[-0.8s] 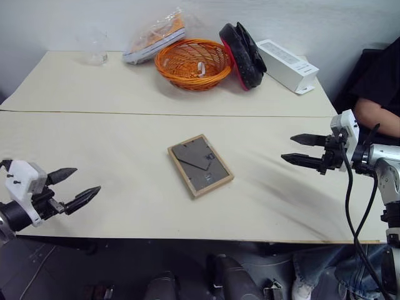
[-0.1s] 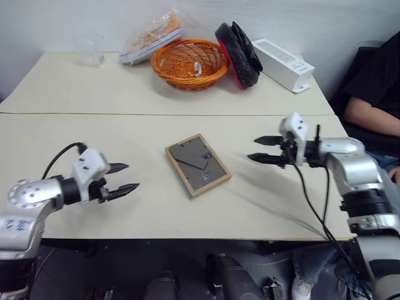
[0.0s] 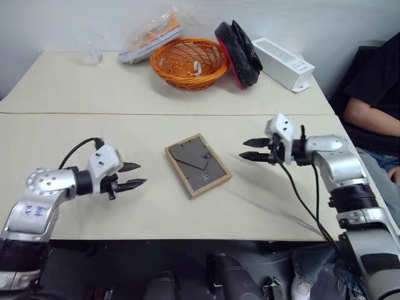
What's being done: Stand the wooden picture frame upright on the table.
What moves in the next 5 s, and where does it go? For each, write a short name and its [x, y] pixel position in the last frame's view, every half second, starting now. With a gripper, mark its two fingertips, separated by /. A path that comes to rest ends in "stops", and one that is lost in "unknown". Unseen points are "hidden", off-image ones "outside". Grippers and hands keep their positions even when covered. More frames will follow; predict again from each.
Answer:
wooden picture frame: [199, 166] [201, 163] [202, 163] [205, 161] [197, 155] [196, 150] [202, 148] [204, 145] [206, 142] [206, 141] [209, 142]
left gripper: [148, 179]/[141, 166] [177, 163]/[176, 161] [167, 175]/[163, 168] [195, 175]/[192, 174] [200, 175]/[198, 178] [201, 176]/[199, 179] [206, 177]/[204, 180] [208, 174]/[206, 177] [210, 172]/[208, 175] [178, 168]/[172, 162] [162, 171]/[149, 151]
right gripper: [239, 155]/[242, 143] [224, 161]/[225, 159] [229, 171]/[231, 169] [226, 173]/[227, 171] [232, 175]/[234, 166] [213, 162]/[219, 143] [197, 151]/[206, 133] [207, 139]/[213, 136] [216, 126]/[219, 138] [217, 126]/[219, 135] [212, 150]/[217, 148]

